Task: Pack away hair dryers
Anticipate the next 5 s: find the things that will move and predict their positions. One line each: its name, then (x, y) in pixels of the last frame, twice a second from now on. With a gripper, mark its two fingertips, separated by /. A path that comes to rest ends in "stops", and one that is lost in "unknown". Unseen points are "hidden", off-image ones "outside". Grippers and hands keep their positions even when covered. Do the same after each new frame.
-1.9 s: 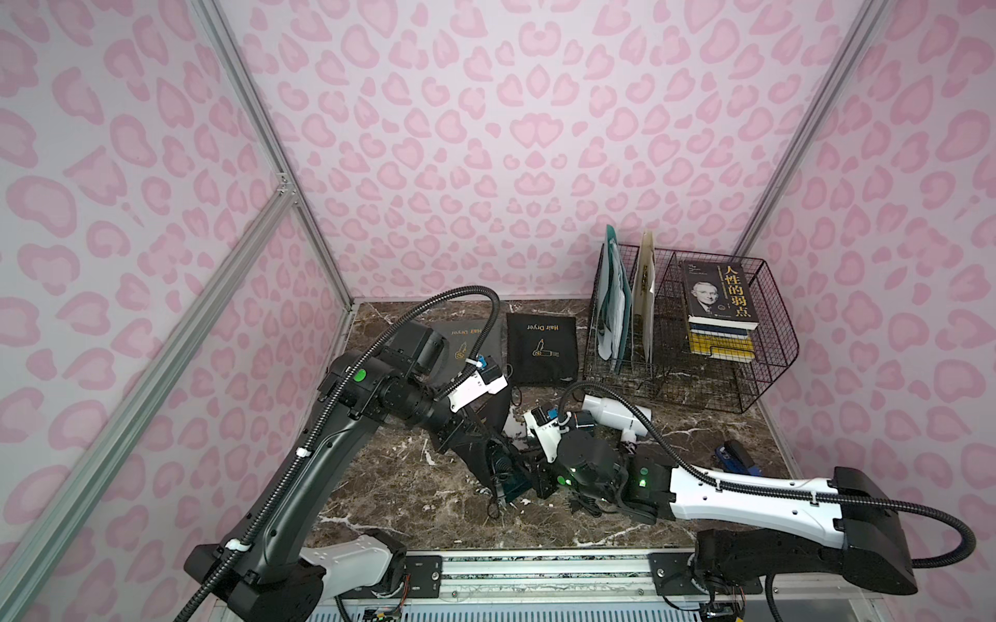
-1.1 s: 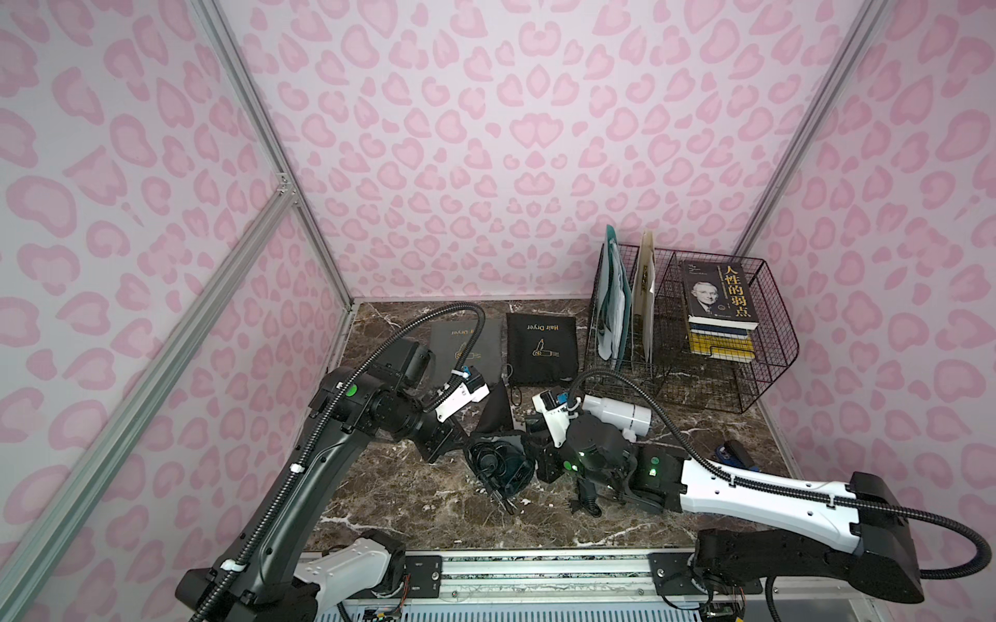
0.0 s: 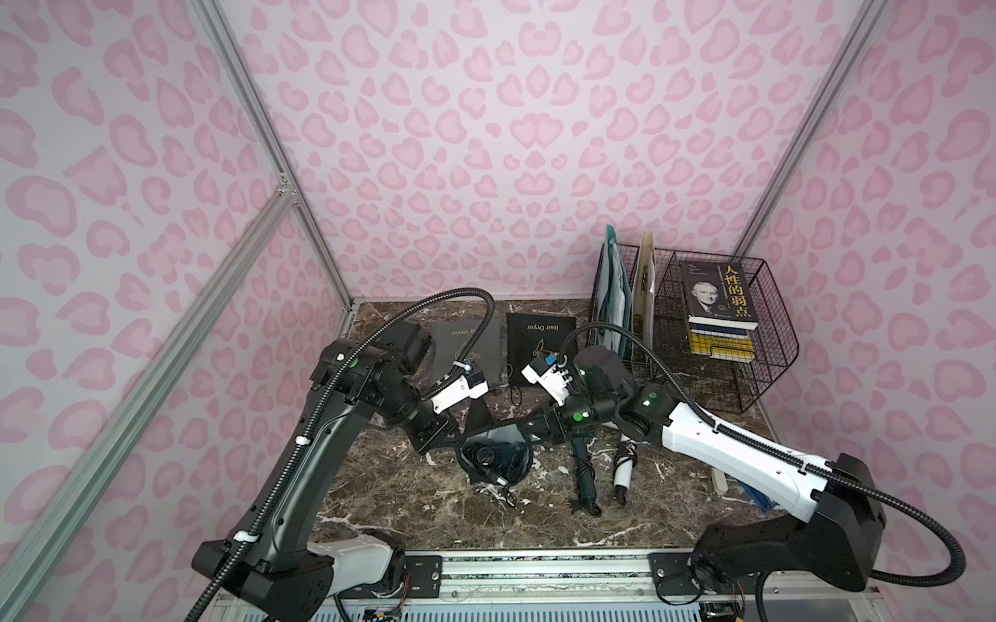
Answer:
dark green hair dryer: (495, 457) (495, 448) (496, 446) (496, 445) (499, 443) (502, 443) (488, 452) (496, 445) (495, 434) stops
robot's left gripper: (460, 442)/(461, 443) (468, 429)/(469, 430) (480, 428)/(481, 429) (464, 445)/(465, 447) (471, 414)/(472, 415) (472, 423)/(473, 424) (463, 440)/(464, 441) (470, 428)/(471, 429) (477, 406)/(478, 407) stops
robot's right gripper: (518, 427)/(518, 426) (506, 418)/(506, 418) (510, 412)/(510, 412) (517, 394)/(517, 394) (513, 405)/(513, 405) (510, 409)/(510, 409) (510, 407)/(510, 406) (512, 406)/(512, 406) (513, 399)/(516, 398) (518, 413)/(527, 410) (534, 430)/(548, 429)

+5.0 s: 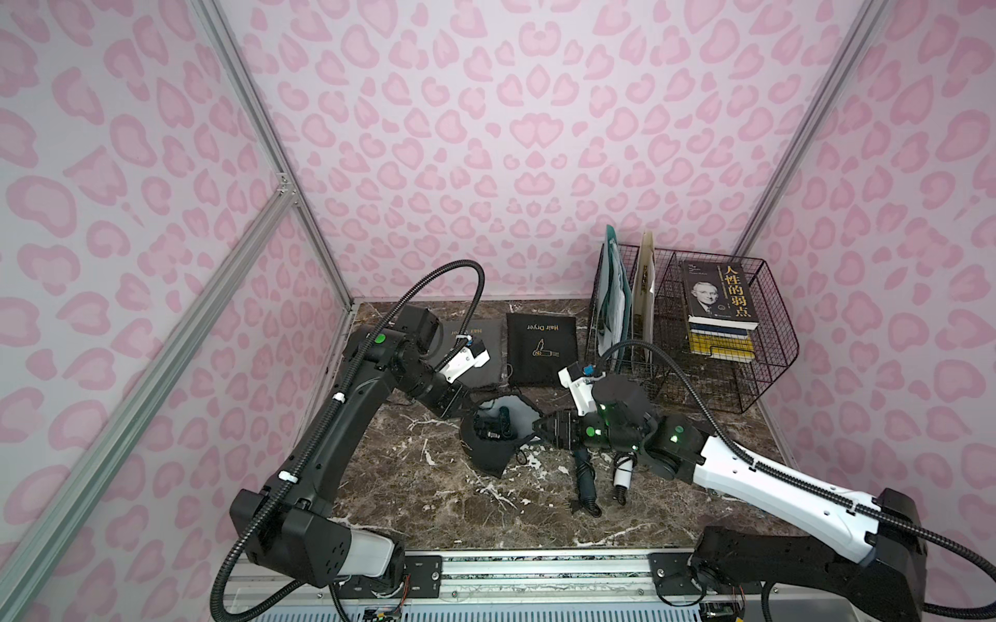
black drawstring bag: (500, 435) (501, 435) (500, 436) (496, 438) (490, 439) (486, 440) (480, 439) stops
dark green hair dryer: (495, 432) (496, 432) (496, 433) (492, 436) (486, 439) (483, 439) (479, 439) stops
robot's left gripper: (474, 412)/(475, 413) (473, 413)/(474, 414) (472, 417)/(473, 418) (470, 431)/(471, 432) (464, 442)/(465, 443) (459, 441)/(460, 442) (445, 426)/(464, 444) (428, 397)/(453, 411) (438, 397)/(462, 400) (445, 407)/(465, 405) (453, 405)/(462, 402)
robot's right gripper: (534, 427)/(547, 426) (534, 429)/(546, 432) (525, 435)/(538, 440) (521, 436)/(535, 441) (512, 428)/(526, 432) (510, 430)/(514, 431) (506, 431)/(506, 431) stops

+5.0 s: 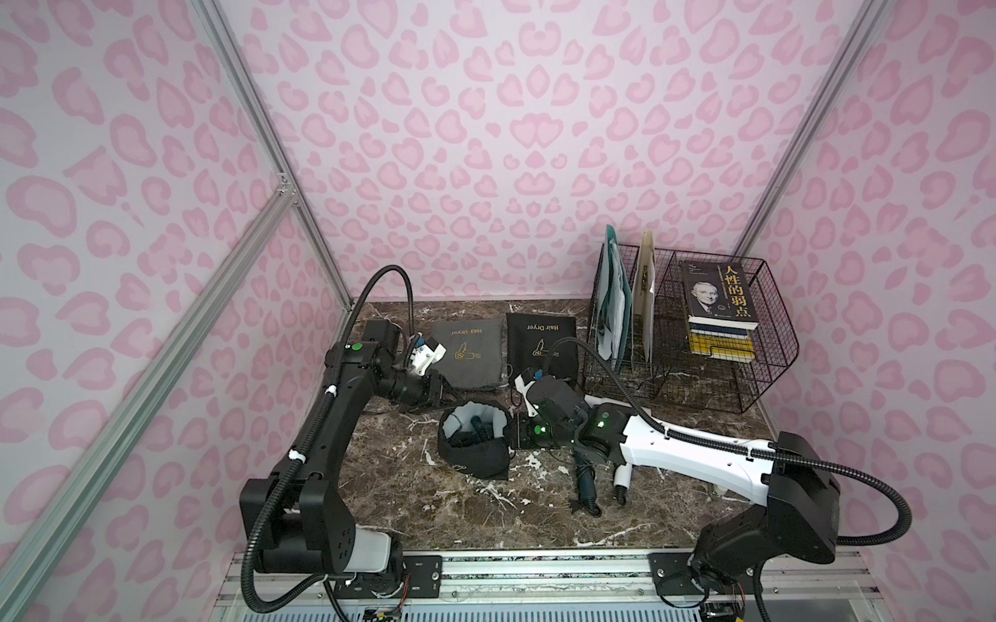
black drawstring bag: (475, 440) (474, 440) (473, 440) (473, 441) (473, 441) (473, 441) (472, 440) (471, 438) (468, 437) (461, 439) (453, 440)
dark green hair dryer: (473, 439) (472, 439) (472, 439) (472, 439) (472, 439) (471, 438) (471, 438) (470, 437) (467, 436) (452, 432) hidden
robot's left gripper: (453, 405)/(462, 402) (451, 392)/(453, 392) (450, 393)/(457, 390) (448, 395)/(457, 391) (445, 398)/(455, 394) (448, 402)/(452, 400) (445, 388)/(447, 388) (439, 378)/(441, 377) (440, 371)/(442, 370) (443, 368)/(446, 368) (451, 369)/(454, 368)
robot's right gripper: (504, 432)/(504, 432) (504, 433)/(505, 433) (503, 435)/(503, 435) (504, 433)/(504, 433) (504, 434)/(504, 434) (504, 434)/(504, 434) (503, 434)/(504, 434) (496, 430)/(504, 429) (498, 421)/(510, 420) (493, 445)/(507, 439) (464, 457)/(479, 450)

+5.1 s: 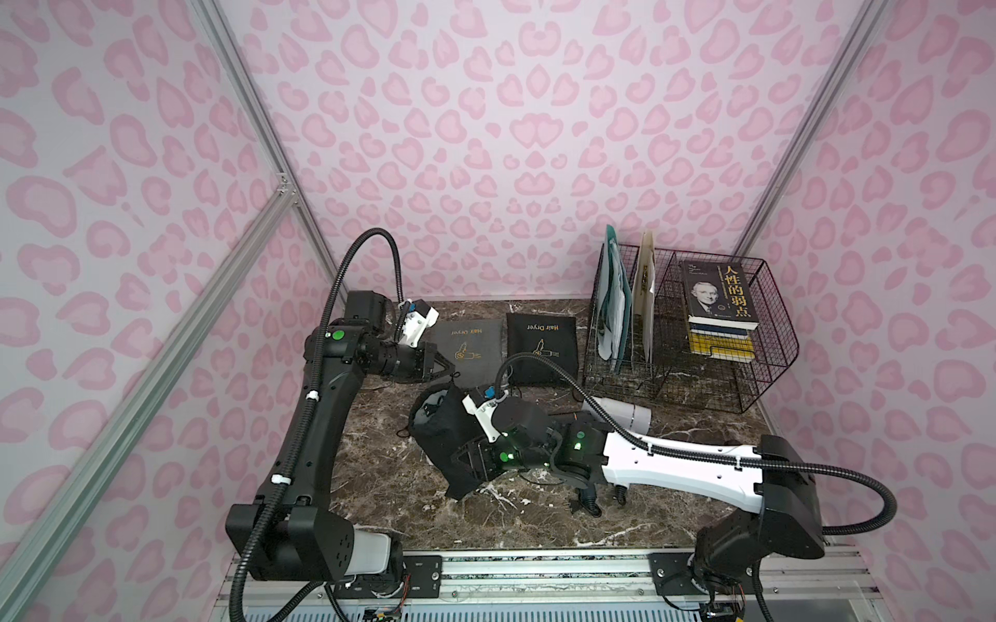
black drawstring bag: (451, 440) (454, 439) (454, 439) (445, 445) (445, 439) (448, 431) (449, 420) (449, 415) stops
robot's left gripper: (451, 369)/(454, 369) (448, 370)/(450, 369) (438, 378)/(440, 378) (427, 391)/(430, 391) (428, 391)/(430, 391) (426, 393)/(428, 394) (421, 421)/(424, 421) (423, 424)/(425, 425) (423, 406)/(425, 406) stops
robot's right gripper: (452, 459)/(467, 452) (452, 484)/(466, 478) (480, 460)/(494, 458) (475, 463)/(490, 456) (429, 504)/(444, 497) (435, 479)/(450, 474) (475, 440)/(491, 436) (470, 463)/(486, 452) (436, 478)/(453, 465) (421, 487)/(437, 476) (435, 503)/(450, 491)

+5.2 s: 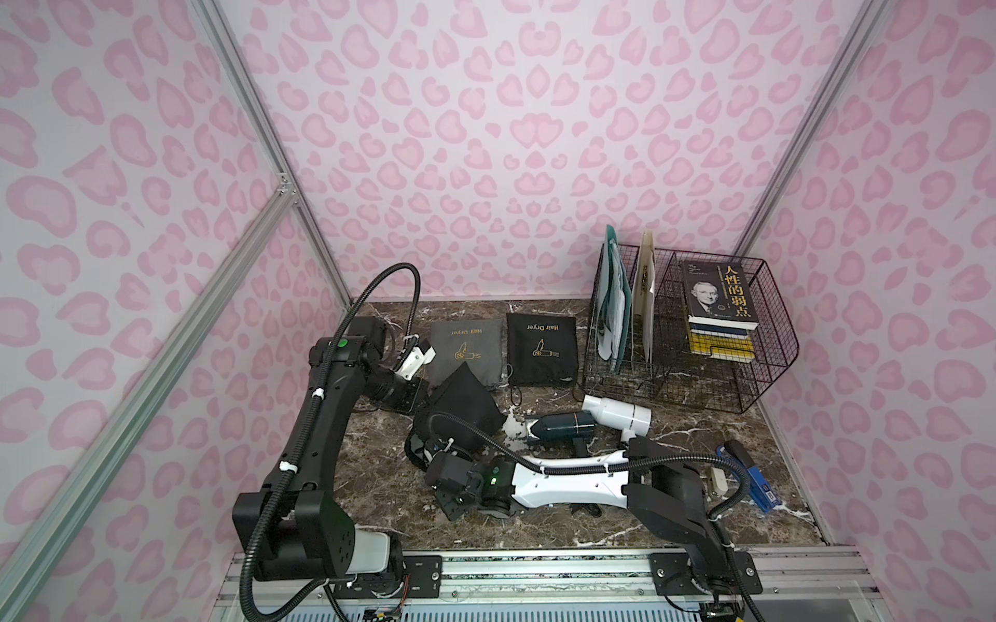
black drawstring bag: (456, 415) (456, 415) (456, 415) (456, 415) (465, 412) (476, 409) (475, 405) (471, 409) (475, 413) (498, 411) (514, 407)
robot's left gripper: (429, 408)/(432, 408) (428, 408)/(431, 408) (429, 408)/(431, 409) (428, 405)/(430, 406) (425, 389)/(428, 390) (423, 378)/(426, 378) (421, 358)/(424, 359) (419, 345)/(422, 345) (416, 357)/(419, 358) (408, 392)/(411, 393) (402, 401)/(405, 403)
robot's right gripper: (439, 496)/(453, 484) (432, 492)/(447, 480) (435, 489)/(446, 481) (449, 485)/(450, 484) (492, 482)/(492, 482) (503, 454)/(504, 454) (503, 427)/(503, 427) (527, 397)/(527, 396) (554, 369)/(555, 369) (584, 337)/(584, 337) (612, 317)/(613, 317)

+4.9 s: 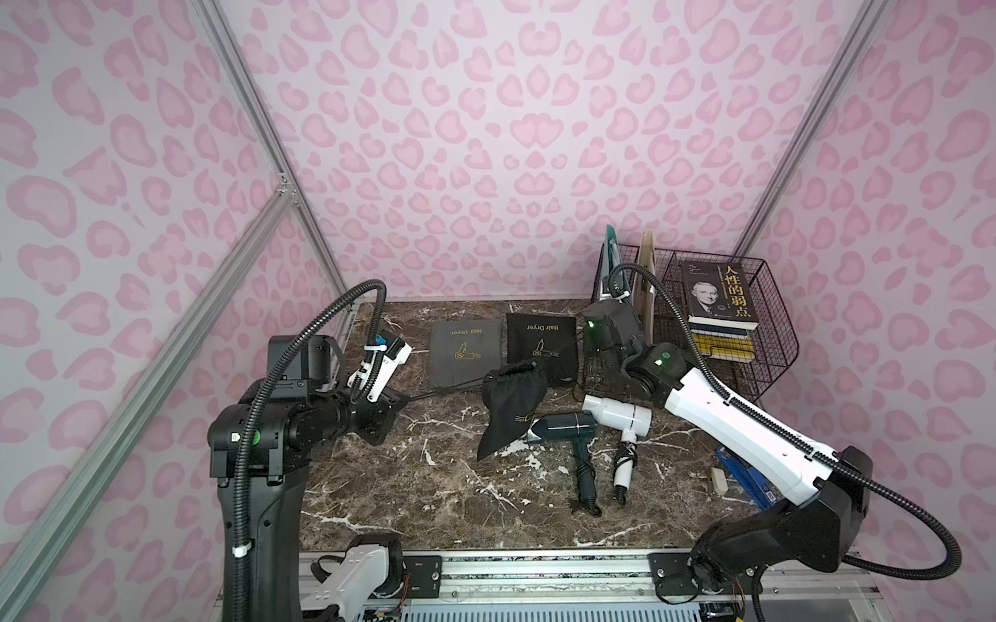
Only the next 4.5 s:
black drawstring bag: (510, 406) (529, 411) (541, 407) (545, 404) (533, 408) (488, 426) (436, 448) (436, 448) (430, 453) (411, 473)
robot's left gripper: (402, 398)/(405, 400) (402, 413)/(404, 415) (401, 411)/(404, 414) (402, 408)/(405, 411) (396, 387)/(399, 390) (382, 353)/(386, 355) (369, 356)/(373, 358) (379, 378)/(383, 380) (396, 397)/(399, 398) (404, 422)/(407, 423)
robot's right gripper: (606, 319)/(607, 319) (640, 312)/(641, 312) (669, 316)/(670, 316) (678, 313)/(679, 313) (663, 302)/(663, 302) (588, 308)/(589, 308) (522, 344)/(522, 344) (491, 385)/(491, 385) (459, 432)/(460, 431) (440, 450)/(440, 450)

